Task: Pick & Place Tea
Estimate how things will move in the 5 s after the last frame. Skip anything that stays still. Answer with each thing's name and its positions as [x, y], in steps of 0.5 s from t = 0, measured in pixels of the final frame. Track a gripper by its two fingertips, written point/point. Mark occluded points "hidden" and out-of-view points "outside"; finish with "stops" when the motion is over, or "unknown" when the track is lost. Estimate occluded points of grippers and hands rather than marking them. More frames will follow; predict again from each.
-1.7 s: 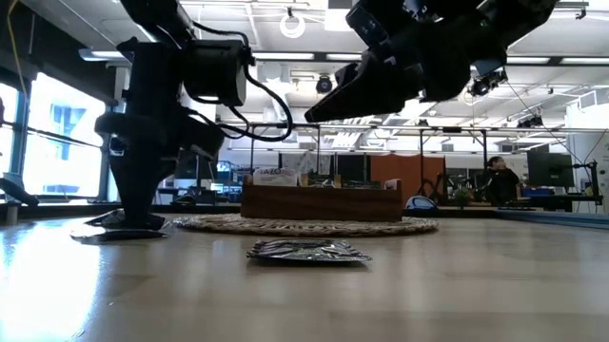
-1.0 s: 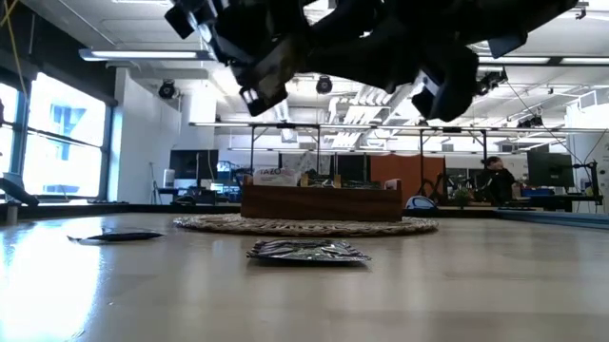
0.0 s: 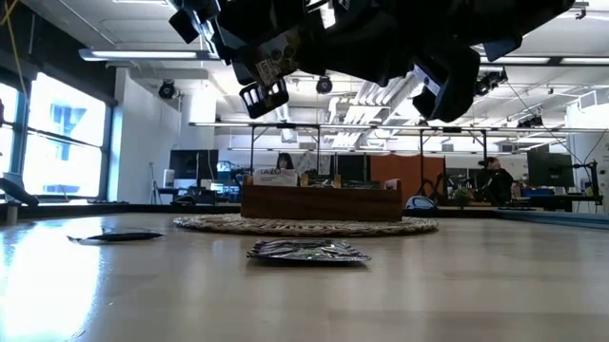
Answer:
dark foil tea packet: [271, 59] [313, 107] [367, 114] [374, 160] [374, 192] [372, 197] stops
robot's left gripper: [290, 64]/[289, 61] [302, 130]/[303, 108] [284, 153]/[291, 142] [289, 151]/[295, 141] [286, 153]/[292, 143] [283, 155]/[288, 146] [254, 145]/[260, 137] [194, 124]/[190, 108] [127, 172]/[129, 173] [116, 211]/[114, 213] [115, 239]/[113, 238]
robot's right gripper: [304, 52]/[303, 50] [326, 118]/[326, 117] [380, 122]/[380, 122] [377, 152]/[377, 152] [375, 180]/[375, 180] [379, 176]/[374, 177] [373, 104]/[363, 111] [350, 63]/[329, 70] [347, 37]/[330, 49] [336, 25]/[322, 40] [244, 116]/[240, 119]

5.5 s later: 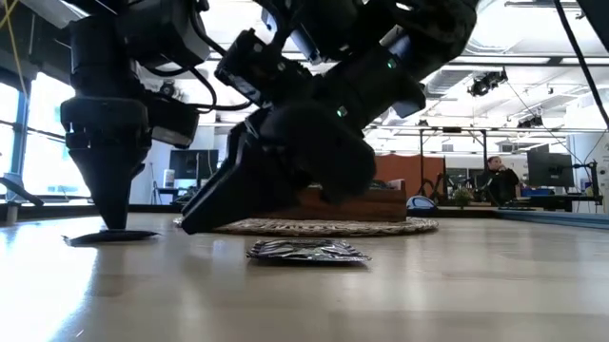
dark foil tea packet: [112, 236] [123, 234] [172, 222] [273, 141] [362, 10] hidden hidden hidden hidden hidden hidden
robot's left gripper: [98, 248]/[95, 249] [102, 249]/[102, 249] [168, 221]/[168, 221] [275, 148]/[275, 148] outside outside outside outside outside outside outside
robot's right gripper: [187, 218]/[187, 208] [201, 212]/[201, 204] [237, 171]/[235, 167] [356, 76]/[346, 88] [383, 47]/[369, 68] outside outside outside outside outside outside

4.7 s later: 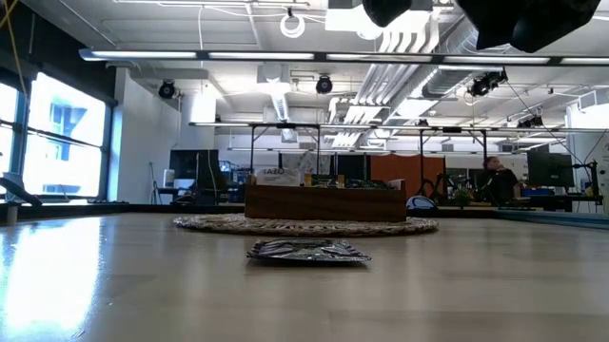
dark foil tea packet: hidden hidden [359, 63] [367, 140] [370, 175] [372, 189] [372, 195] hidden hidden hidden hidden
silver foil tea packet: [308, 251] [308, 251] [308, 251] [308, 251] [308, 251] [308, 251] [308, 251] [305, 251] [298, 250] [292, 250] [303, 243]
robot's left gripper: outside outside outside outside outside outside [327, 1]/outside [312, 66]/[311, 38] [226, 241]/[226, 227] [272, 252]/[275, 247] [297, 243]/[296, 240]
robot's right gripper: outside outside outside [367, 150]/[367, 150] [373, 170]/[373, 170] [370, 166]/[371, 168] [367, 107]/[362, 112] [377, 114]/[360, 120] [390, 250]/[368, 239] [353, 278]/[333, 266] [356, 226]/[333, 221]

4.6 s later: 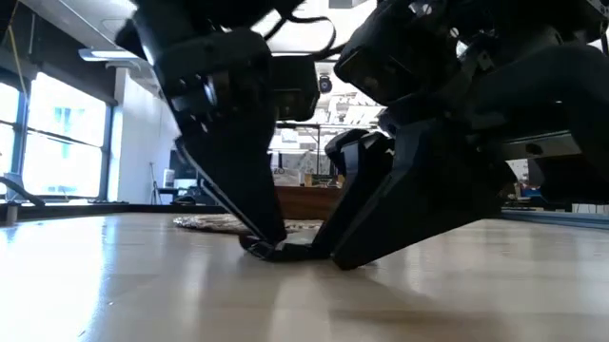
silver foil tea packet: [291, 250] [306, 241] [321, 232] [265, 245] [247, 246] [238, 236] [239, 235] [244, 239] [248, 238] [247, 229] [242, 228]
robot's left gripper: [280, 249]/[283, 245] [302, 233]/[300, 229] [279, 200]/[295, 183] [230, 247]/[251, 239] [210, 222]/[228, 213] [178, 228]/[193, 222] [201, 224]/[217, 219] [214, 238]/[230, 233] [183, 243]/[198, 243] [214, 240]/[231, 234] [211, 193]/[228, 182]
robot's right gripper: [346, 279]/[327, 267] [353, 187]/[331, 186] [366, 244]/[350, 230] [370, 257]/[353, 241] [296, 182]/[290, 176] [303, 260]/[297, 249] [315, 270]/[309, 258] [316, 269]/[314, 265] [318, 271]/[318, 270] stops

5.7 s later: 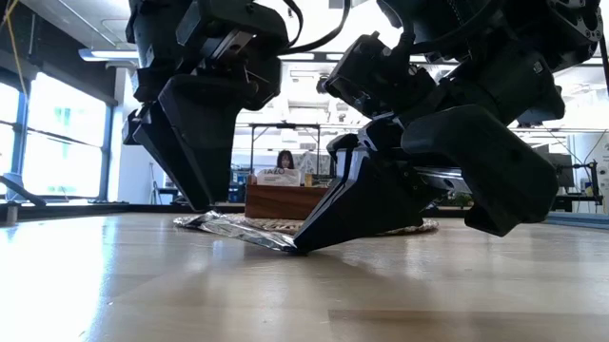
silver foil tea packet: [240, 232] [240, 232] [240, 232] [238, 231] [236, 231] [236, 232] [255, 220] [300, 190] [338, 150] [351, 102] [368, 154]
robot's left gripper: [203, 209]/[220, 200] [154, 170]/[161, 163] [113, 95]/[119, 89] [181, 129]/[188, 98] [174, 217]/[189, 188] [195, 238]/[213, 215] [217, 237]/[228, 222] [236, 229]/[236, 229] [323, 125]/[323, 125] [347, 86]/[347, 86] [363, 145]/[363, 145]
robot's right gripper: [320, 273]/[320, 273] [321, 274]/[321, 274] [322, 274]/[322, 274] [320, 272]/[320, 272] [306, 259]/[306, 259] [302, 254]/[302, 254] [301, 253]/[301, 252] [305, 248]/[305, 248] [442, 185]/[441, 185] [514, 140]/[514, 140] [516, 116]/[516, 117]

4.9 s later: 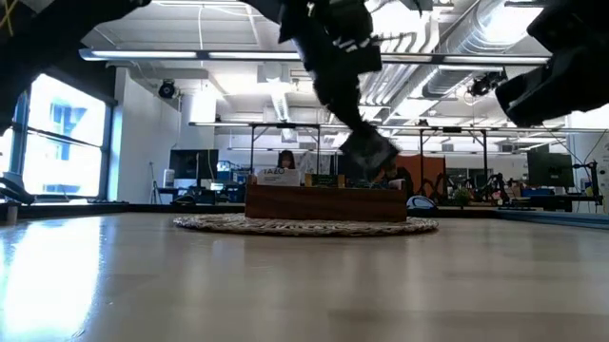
silver foil tea packet: [369, 151] [365, 166] [371, 179] [372, 186] [372, 186] [371, 186] [370, 185] [371, 186] [371, 187] [371, 190] [372, 193]
robot's left gripper: [366, 134]/[366, 134] [360, 153]/[360, 153] [365, 151]/[364, 151] [368, 143]/[373, 144] [317, 106]/[324, 102] [267, 49]/[272, 43] [168, 100]/[171, 94] [188, 143]/[190, 134] stops
robot's right gripper: [514, 110]/[513, 111] [515, 120]/[514, 121] [513, 113]/[512, 114] [511, 114]/[510, 114] [468, 111]/[468, 111] [463, 132]/[463, 132] [442, 115]/[442, 115] [375, 120]/[375, 120] [356, 171]/[356, 171] [378, 172]/[378, 172] [381, 189]/[381, 189]

